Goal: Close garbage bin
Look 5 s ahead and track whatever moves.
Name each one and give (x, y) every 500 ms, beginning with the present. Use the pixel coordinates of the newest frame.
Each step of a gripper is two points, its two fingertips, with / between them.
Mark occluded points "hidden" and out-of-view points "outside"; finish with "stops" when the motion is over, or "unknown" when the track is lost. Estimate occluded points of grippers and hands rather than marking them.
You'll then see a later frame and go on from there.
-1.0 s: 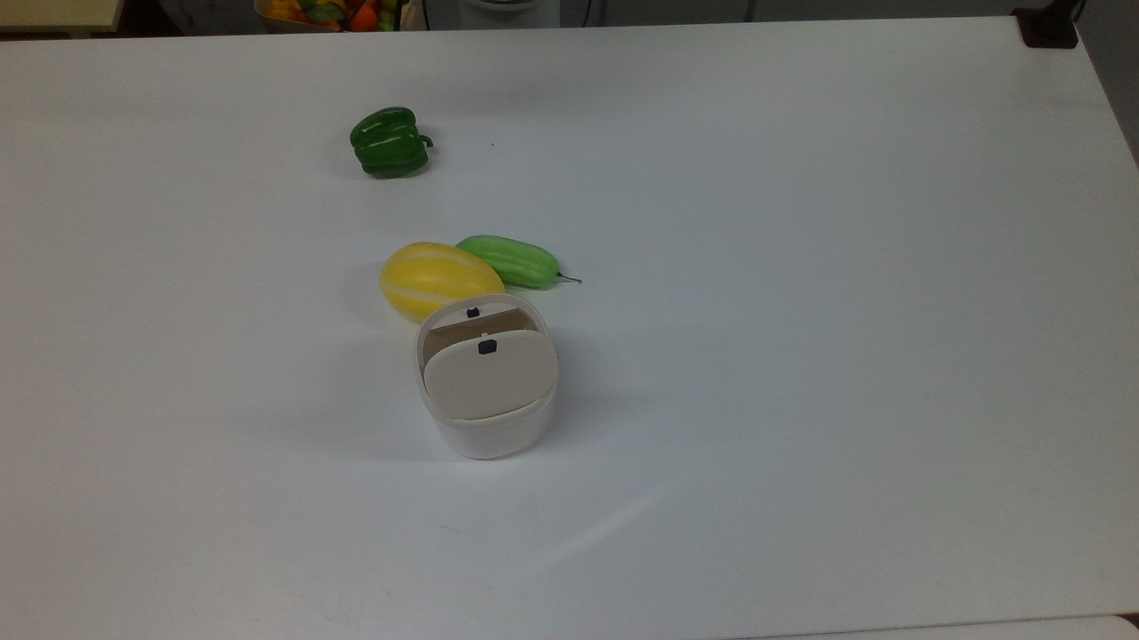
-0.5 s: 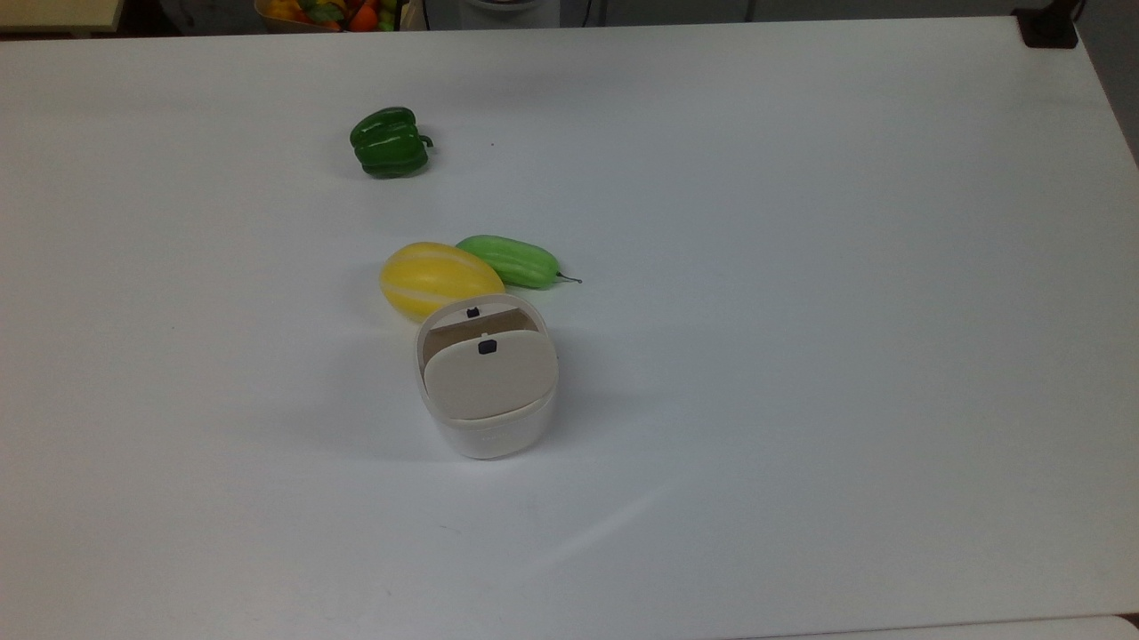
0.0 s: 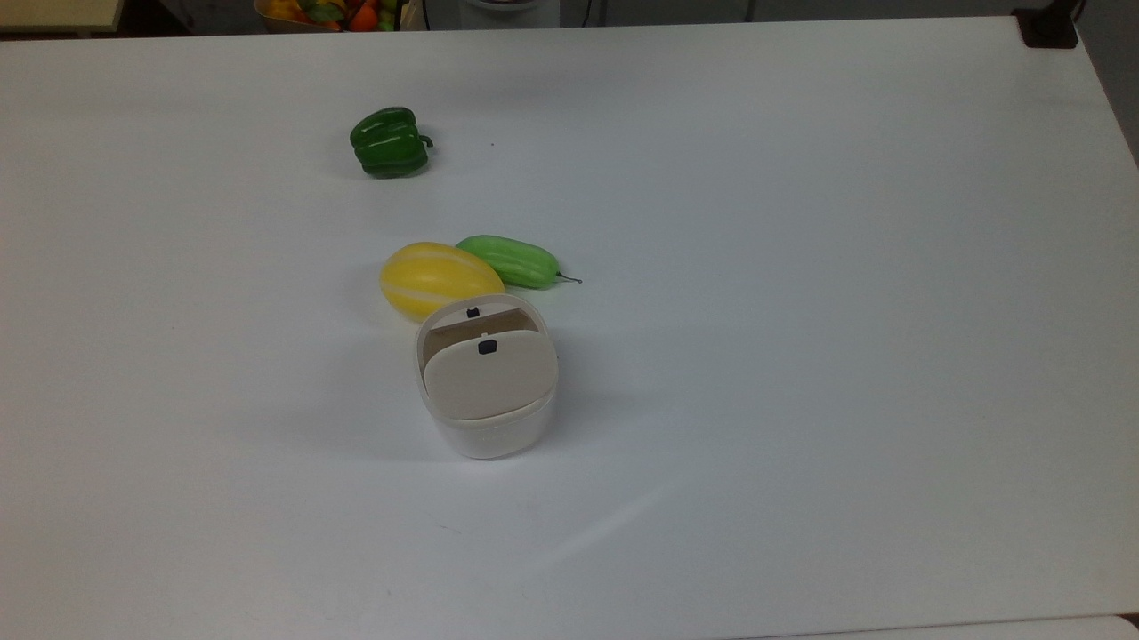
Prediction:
gripper: outside outside outside (364, 35)/(390, 36) (370, 102)/(371, 102) (379, 180)/(379, 180) (444, 305)/(444, 305) (464, 358)/(465, 358) (465, 375)/(465, 375) (481, 355)/(481, 355) (476, 339)/(476, 339)

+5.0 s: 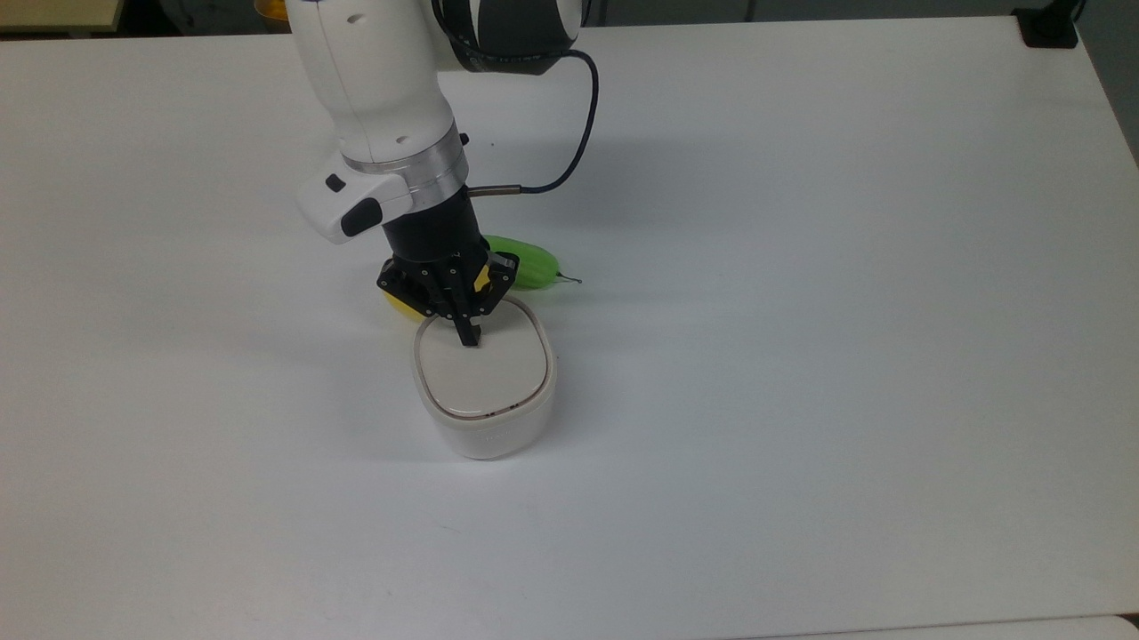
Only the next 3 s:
gripper: (475, 339)/(475, 339) (473, 340)/(473, 340) (457, 314)/(457, 314) (392, 152)/(412, 153) (344, 57)/(421, 61) outside/(430, 0) outside

